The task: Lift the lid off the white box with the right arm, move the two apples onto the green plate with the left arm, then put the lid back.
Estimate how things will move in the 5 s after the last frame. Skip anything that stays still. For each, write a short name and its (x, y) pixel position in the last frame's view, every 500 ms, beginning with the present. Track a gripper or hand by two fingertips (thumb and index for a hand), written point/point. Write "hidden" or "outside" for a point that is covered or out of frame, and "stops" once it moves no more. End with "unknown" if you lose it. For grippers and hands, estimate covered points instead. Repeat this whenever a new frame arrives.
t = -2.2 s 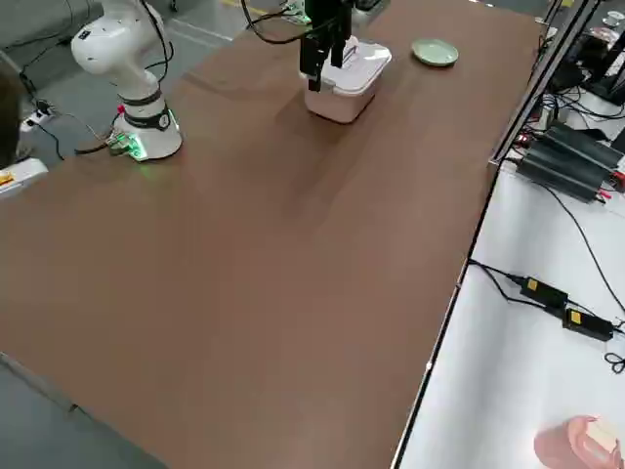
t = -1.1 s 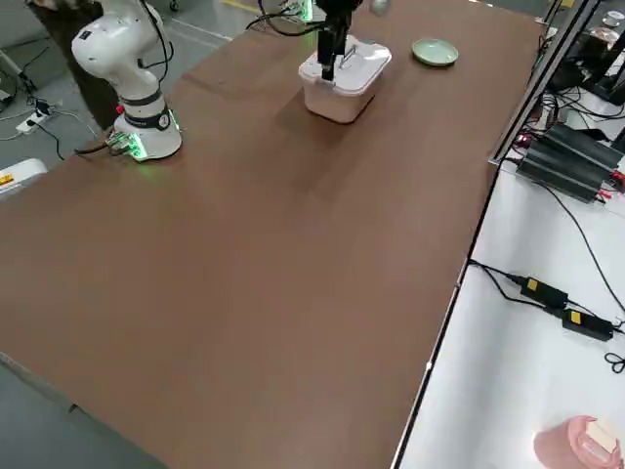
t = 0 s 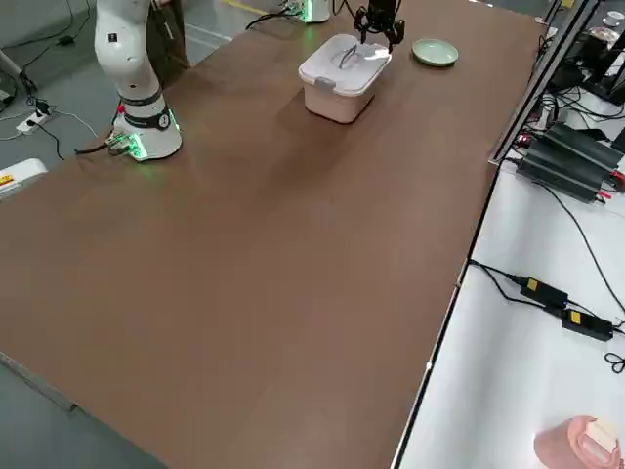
white box lid with grey handle: (345, 64) (345, 64) (345, 64) (345, 64) (345, 64) (345, 64) (347, 63) (351, 61) (359, 88) (354, 105) (338, 109)
robot's right gripper: (390, 51)/(365, 42) (372, 49)/(350, 37) (367, 52)/(346, 41) (368, 57)/(347, 47) (363, 60)/(343, 50) (356, 61)/(342, 53) (348, 56)/(346, 55) (350, 50)/(348, 50) (365, 73)/(363, 72) (357, 109)/(355, 107) (336, 109)/(334, 107)

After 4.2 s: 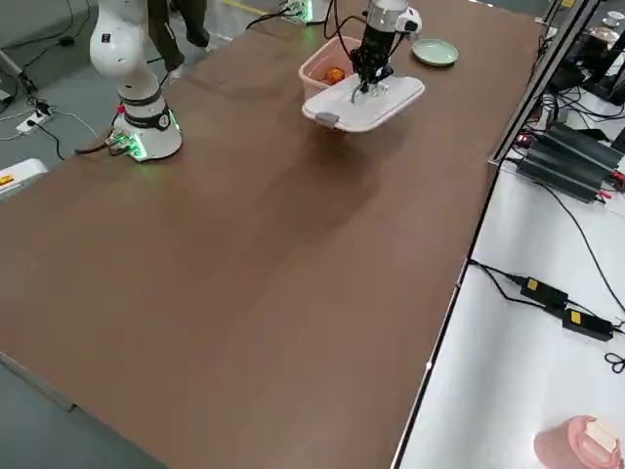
white box lid with grey handle: (363, 102) (347, 107) (331, 111) (318, 116) (313, 118) (312, 118) stops
person's hand: outside outside outside outside (90, 9)/(80, 14) (81, 10)/(73, 16) (72, 12)/(65, 19) (69, 13)/(63, 20) (70, 13)/(65, 21) (71, 14)/(66, 21) outside
robot's left gripper: outside outside outside (380, 22)/(386, 14) (351, 47)/(358, 38) (341, 60)/(348, 51) (338, 78)/(345, 67) (334, 78)/(341, 68) (330, 81)/(337, 71) (333, 80)/(338, 72) (352, 69)/(356, 61)
robot's right gripper: (365, 91)/(363, 90) (348, 111)/(346, 109) (331, 109)/(329, 107) (323, 105)/(321, 103) (319, 109)/(318, 107) (318, 110)/(316, 108) stops

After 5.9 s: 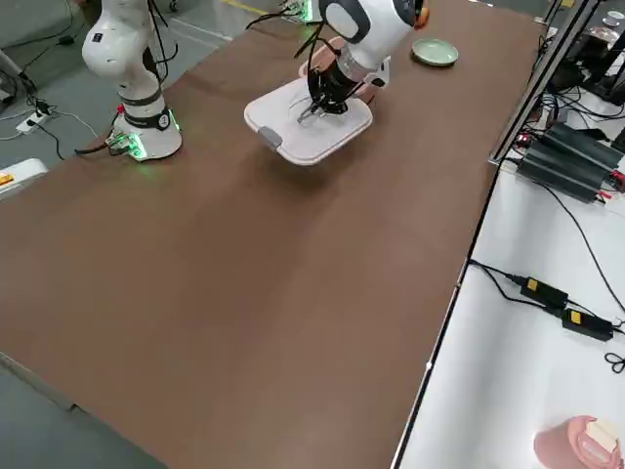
orange-red apple: (420, 17) (433, 29) (447, 41) (452, 47) stops
robot's left gripper: (416, 18)/(418, 11) (450, 22)/(453, 15) (450, 45)/(452, 38) (450, 47)/(452, 40) (449, 47)/(453, 38) (456, 24)/(460, 17) (433, 12)/(435, 6) (379, 44)/(383, 35) (338, 67)/(345, 56) (323, 81)/(332, 72) (317, 88)/(327, 78)

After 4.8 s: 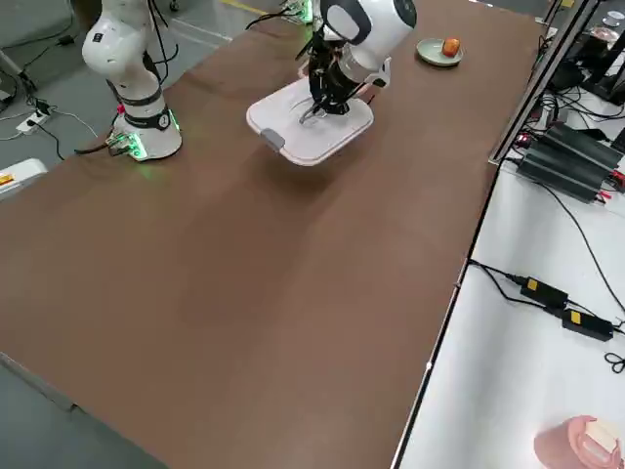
white box lid with grey handle: (310, 119) (311, 120) (312, 121) (315, 121) (318, 122) (321, 124) (321, 122) (320, 120) (321, 106) (323, 90) (324, 75)
person's hand: outside outside (80, 15)/(75, 23) outside outside outside outside (65, 11)/(60, 19) outside outside outside
robot's left gripper: (316, 84)/(325, 74) (320, 88)/(329, 78) (323, 89)/(332, 79) (320, 90)/(329, 79) (322, 97)/(331, 86) (323, 97)/(330, 88) (326, 73)/(332, 64) (376, 25)/(381, 18) (430, 22)/(434, 14) (449, 37)/(451, 29) (442, 46)/(445, 38)
robot's right gripper: (316, 111)/(314, 109) (315, 112)/(313, 110) (316, 113)/(314, 111) (321, 113)/(319, 111) (323, 114)/(321, 113) (327, 115)/(325, 114) (326, 116)/(324, 114) (325, 113)/(323, 112) (327, 107)/(325, 106) (328, 85)/(326, 83) (327, 63)/(325, 62)

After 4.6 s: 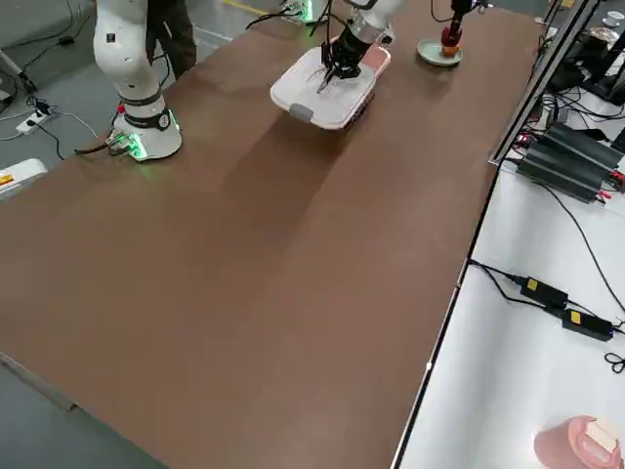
white box lid with grey handle: (323, 87) (324, 72) (328, 63) (336, 61) (340, 61) (342, 62) stops
dark red apple: (451, 36) (443, 43) (437, 47) stops
person's hand: outside outside (167, 12)/(163, 18) (171, 35)/(166, 43) (177, 38)/(171, 47) (183, 37)/(177, 46) (188, 36)/(183, 45) (192, 37)/(186, 45) stops
robot's left gripper: (451, 40)/(453, 32) (440, 47)/(443, 39) (435, 53)/(438, 44) (436, 53)/(440, 42) (450, 41)/(453, 29) (456, 27)/(460, 13) (461, 9)/outside outside outside outside outside
robot's right gripper: (328, 80)/(327, 79) (326, 61)/(325, 59) (334, 56)/(333, 54) (341, 52)/(339, 51) (343, 57)/(341, 55) (347, 55)/(345, 54) (349, 56)/(347, 55) (349, 56)/(347, 55) (351, 59)/(345, 54) (353, 60)/(343, 52) (359, 61)/(340, 45)

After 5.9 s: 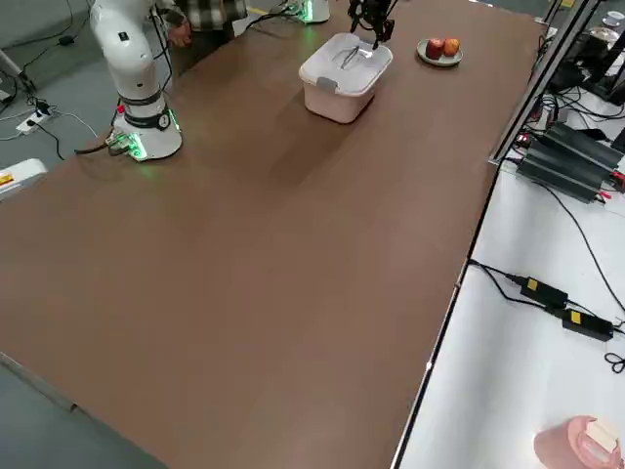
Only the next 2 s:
person's hand: (190, 38)/(185, 46) (175, 52)/(169, 61) outside outside outside
robot's right gripper: (375, 47)/(355, 32) (398, 76)/(378, 61) (380, 142)/(372, 120) (332, 88)/(339, 66) (320, 75)/(333, 55)

